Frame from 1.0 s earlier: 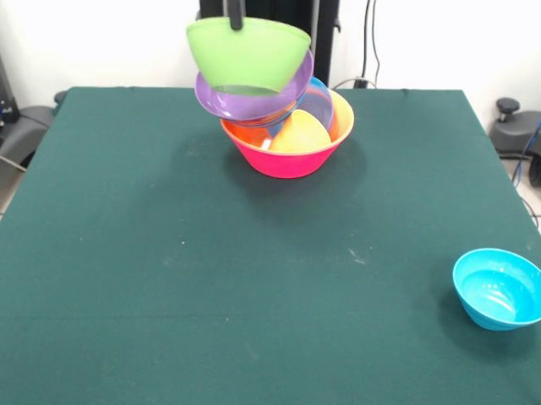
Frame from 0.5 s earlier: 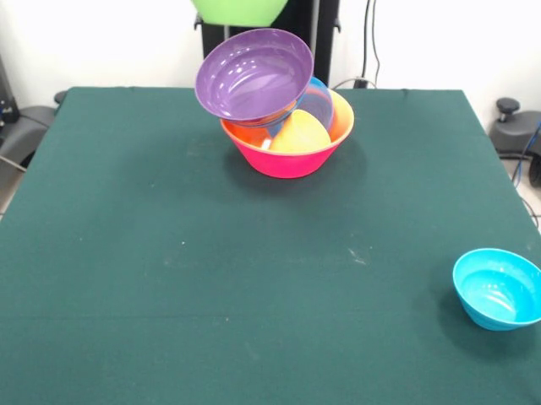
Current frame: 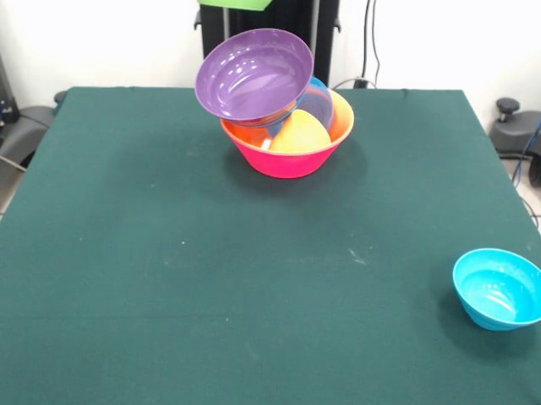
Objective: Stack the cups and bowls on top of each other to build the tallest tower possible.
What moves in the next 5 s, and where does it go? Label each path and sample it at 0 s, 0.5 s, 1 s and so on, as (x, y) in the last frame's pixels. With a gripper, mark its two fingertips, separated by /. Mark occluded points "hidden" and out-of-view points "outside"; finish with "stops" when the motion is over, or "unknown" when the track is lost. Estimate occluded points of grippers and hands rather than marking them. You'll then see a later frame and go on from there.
green plastic bowl: (235, 0) (236, 0) (238, 0) (247, 1) (250, 3) (250, 4) (247, 8) (240, 19) (241, 24) (243, 27) (249, 28)
gripper: outside outside outside outside outside outside outside outside outside (229, 0)/(229, 0) outside

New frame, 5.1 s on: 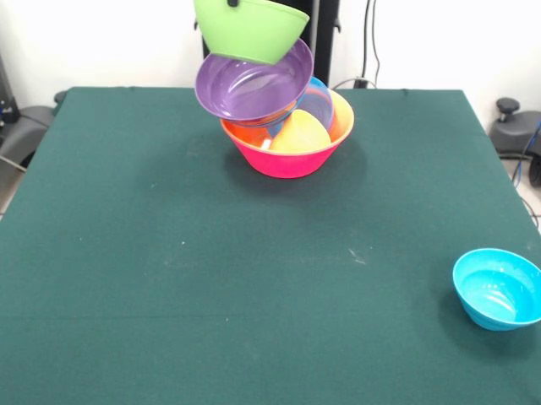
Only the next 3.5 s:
green plastic bowl: (249, 28) (254, 32) (254, 78) (249, 82) (242, 81) stops
gripper: outside outside (259, 1)/(251, 10) (265, 2)/(255, 13) (274, 2)/(265, 13) (276, 3)/(267, 14) (294, 11)/(278, 22) (327, 18)/(306, 28)

